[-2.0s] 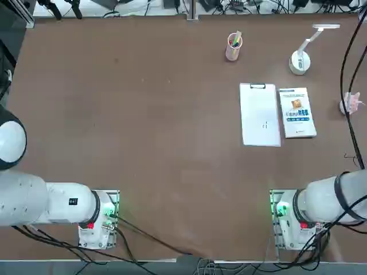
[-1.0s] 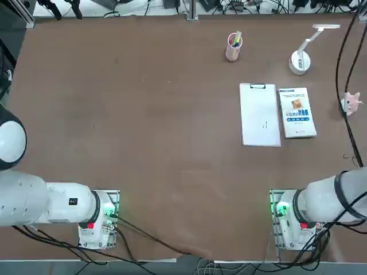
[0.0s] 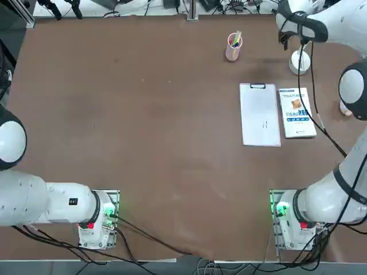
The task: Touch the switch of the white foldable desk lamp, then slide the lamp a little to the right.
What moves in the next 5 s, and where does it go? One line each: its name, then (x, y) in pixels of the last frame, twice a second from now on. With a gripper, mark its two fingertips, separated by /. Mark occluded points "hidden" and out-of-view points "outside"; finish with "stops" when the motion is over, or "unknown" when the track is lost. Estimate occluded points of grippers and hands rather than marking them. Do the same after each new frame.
right gripper: (286, 50)/(303, 46) (284, 62)/(302, 58) (285, 66)/(302, 62) (284, 67)/(301, 63) (284, 68)/(301, 64) (284, 69)/(300, 65) (283, 69)/(300, 65) (282, 69)/(300, 65) stops

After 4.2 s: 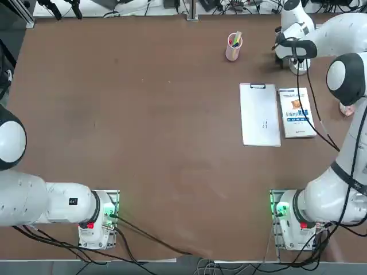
right gripper: (282, 69)/(299, 65) (282, 67)/(299, 63) (282, 66)/(299, 62) (282, 64)/(299, 61) (287, 56)/(304, 52) (293, 50)/(309, 48) (299, 47)/(313, 46) (300, 47)/(314, 46) (300, 49)/(313, 49) (299, 51)/(309, 52) (299, 51)/(307, 52)

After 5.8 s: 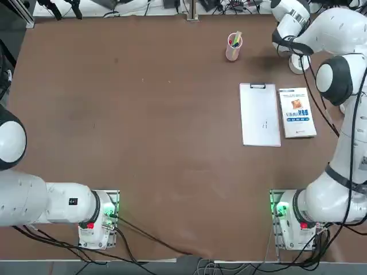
white foldable desk lamp: (307, 52) (310, 53) (316, 54) (327, 62) (324, 66) (324, 68) stops
right gripper: (300, 51)/(305, 52) (305, 52)/(310, 53) (314, 50)/(318, 52) (329, 58)/(333, 60) (325, 63)/(329, 65) (325, 65)/(329, 67) (322, 64)/(331, 67) (317, 59)/(333, 62) (303, 36)/(323, 39) (295, 15)/(317, 14) outside

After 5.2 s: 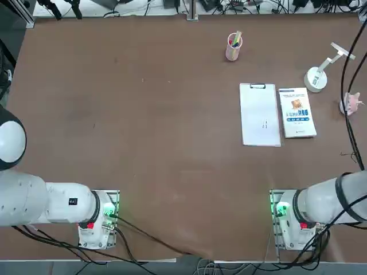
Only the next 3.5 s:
right gripper: outside outside outside outside (315, 8)/(338, 11) (315, 11)/(338, 14) (315, 14)/(338, 18) (315, 16)/(338, 20)

